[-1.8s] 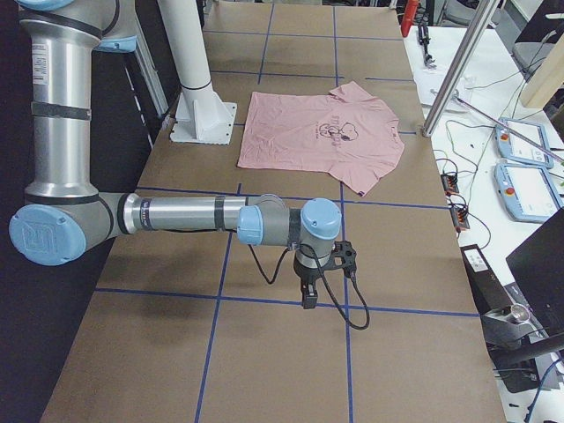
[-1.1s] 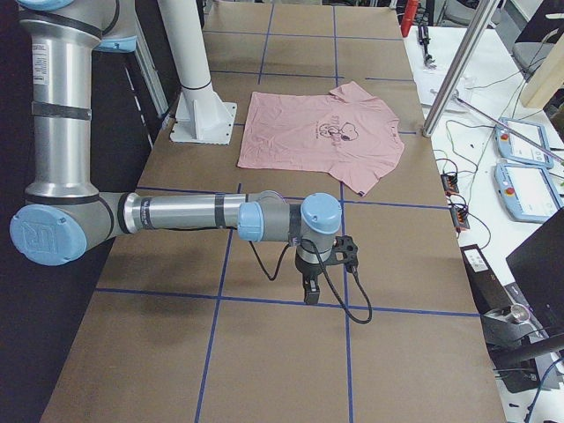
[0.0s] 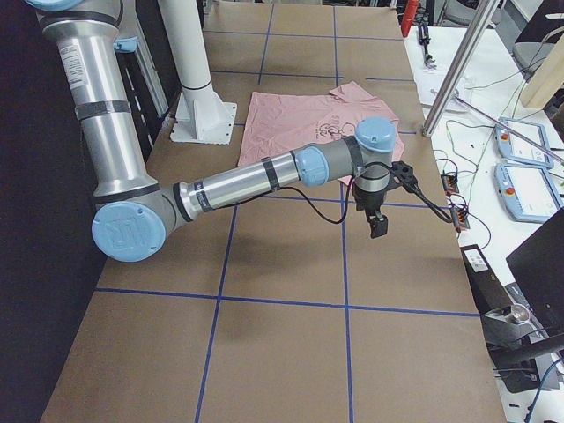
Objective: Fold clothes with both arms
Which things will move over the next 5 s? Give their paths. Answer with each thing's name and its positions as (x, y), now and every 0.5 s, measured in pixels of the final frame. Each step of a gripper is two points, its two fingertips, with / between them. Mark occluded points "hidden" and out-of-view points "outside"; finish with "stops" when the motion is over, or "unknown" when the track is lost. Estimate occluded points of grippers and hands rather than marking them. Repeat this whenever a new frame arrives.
robot's right gripper: (366, 205)/(381, 229) (377, 179)/(389, 200) (373, 172)/(376, 185) (363, 180)/(365, 188) (363, 186)/(364, 194) (361, 189)/(363, 197) (361, 190)/(362, 198) (362, 193)/(362, 194) (368, 171)/(368, 171) (361, 143)/(361, 144) (356, 137)/(356, 143)

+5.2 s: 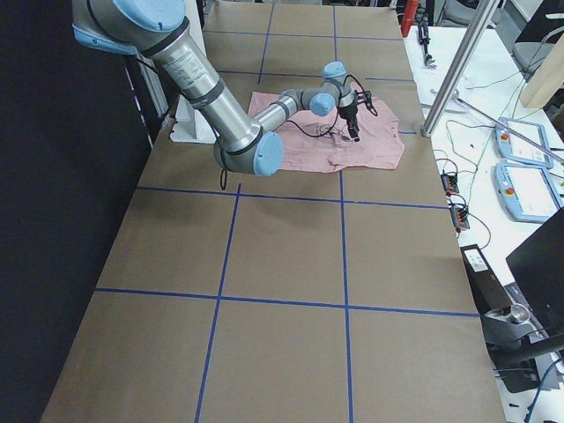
robot's left gripper: outside (360, 9)/(352, 16) (359, 44)/(357, 50) (355, 69)/(356, 76) (352, 79)/(353, 86) (353, 82)/(353, 88) (353, 84)/(354, 88) (354, 86)/(354, 86) (361, 86)/(361, 87) (360, 96)/(360, 96) (357, 102)/(358, 105)
robot's right gripper: (357, 133)/(357, 141) (373, 125)/(378, 140) (386, 155)/(396, 175) (386, 169)/(397, 189) stops

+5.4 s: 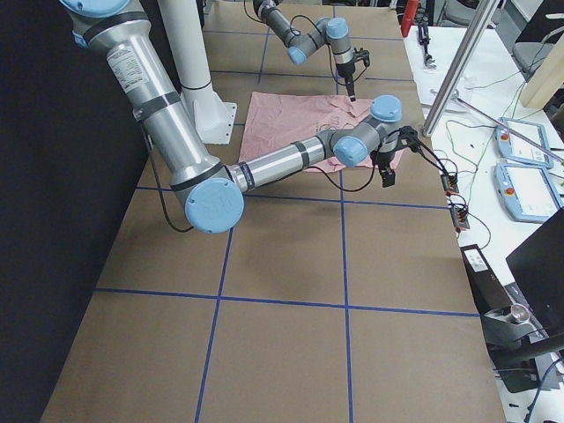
robot's left gripper: (352, 92)/(353, 102) (333, 81)/(332, 89) (297, 81)/(295, 88) (266, 87)/(264, 94) (260, 92)/(259, 98) (259, 94)/(259, 99) (258, 94)/(257, 99) (255, 97)/(255, 98) stops
robot's right gripper: (376, 165)/(386, 186) (331, 140)/(334, 160) (275, 127)/(274, 145) (259, 129)/(257, 146) (259, 129)/(257, 147) (259, 129)/(257, 147) (259, 129)/(257, 147) (259, 130)/(257, 147) (257, 138)/(254, 152) (251, 149)/(248, 161) (248, 155)/(245, 166)

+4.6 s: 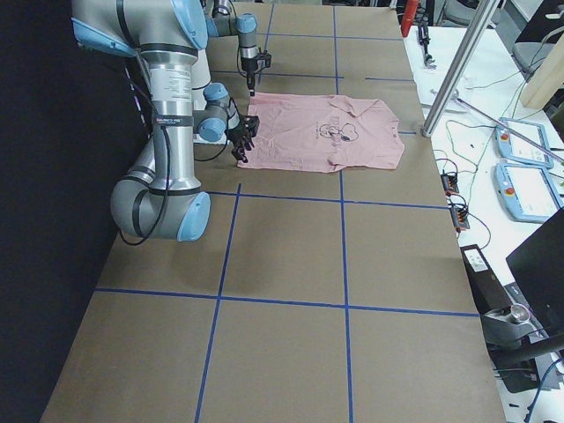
pink printed T-shirt: (319, 133) (319, 133) (319, 133) (318, 132) (316, 130) (313, 127) (308, 125) (313, 126) (324, 129) stops
robot's left gripper: (253, 97)/(253, 97) (253, 97)/(253, 98) (253, 98)/(253, 98) (253, 98)/(253, 98) (253, 98)/(253, 98) (248, 74)/(247, 74) (254, 46)/(254, 46) (301, 50)/(301, 50) (334, 67)/(334, 67) (348, 79)/(348, 79) (348, 88)/(348, 88)
robot's right gripper: (250, 151)/(247, 162) (248, 156)/(245, 167) (245, 157)/(242, 168) (244, 161)/(242, 168) (243, 162)/(243, 162) (238, 137)/(238, 137) (239, 105)/(239, 105) (288, 112)/(288, 113) (333, 133)/(333, 133) (356, 149)/(356, 149) (358, 158)/(358, 158)

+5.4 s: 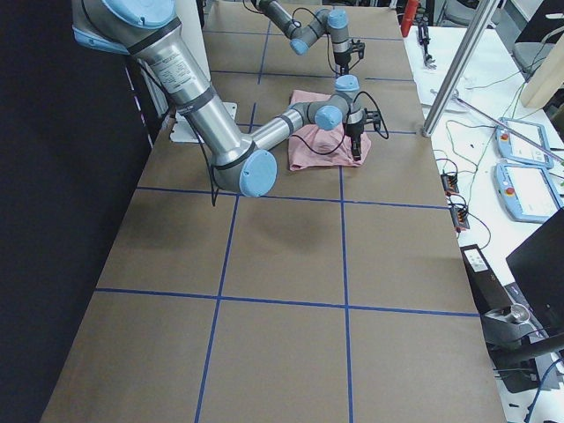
pink printed T-shirt: (329, 130) (329, 130) (329, 130) (329, 130) (329, 130) (329, 129) (334, 122) (344, 110) (349, 106) (352, 106) (354, 106)
robot's left gripper: (347, 84)/(346, 89) (327, 73)/(325, 82) (299, 86)/(298, 93) (294, 91)/(293, 96) (294, 95)/(293, 97) (295, 96)/(295, 96) (316, 84)/(316, 84) (357, 73)/(357, 73) (376, 69)/(375, 72) (376, 59)/(373, 69) (376, 57)/(372, 68)
robot's right gripper: (358, 155)/(358, 160) (357, 146)/(360, 162) (356, 145)/(359, 161) (356, 145)/(359, 162) (356, 145)/(359, 162) (356, 145)/(359, 162) (356, 146)/(359, 162) (356, 147)/(359, 163) (357, 147)/(359, 164) (354, 132)/(353, 147) (350, 118)/(347, 128)

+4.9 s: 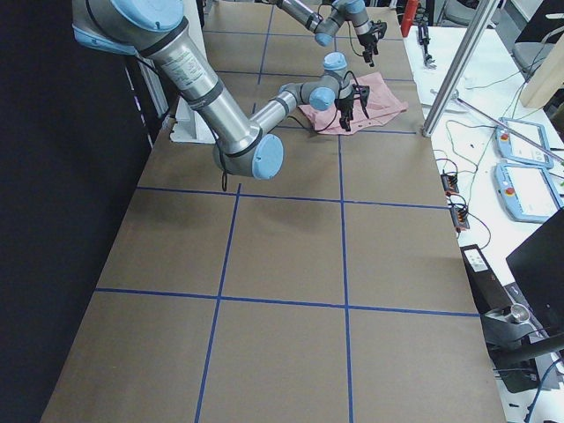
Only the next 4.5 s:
robot's right gripper: (351, 120)/(348, 131) (346, 121)/(344, 130) (341, 126)/(339, 134) (340, 129)/(338, 135) (339, 132)/(339, 133) (339, 131)/(339, 131) (340, 129)/(339, 134) (339, 131)/(338, 135) stops

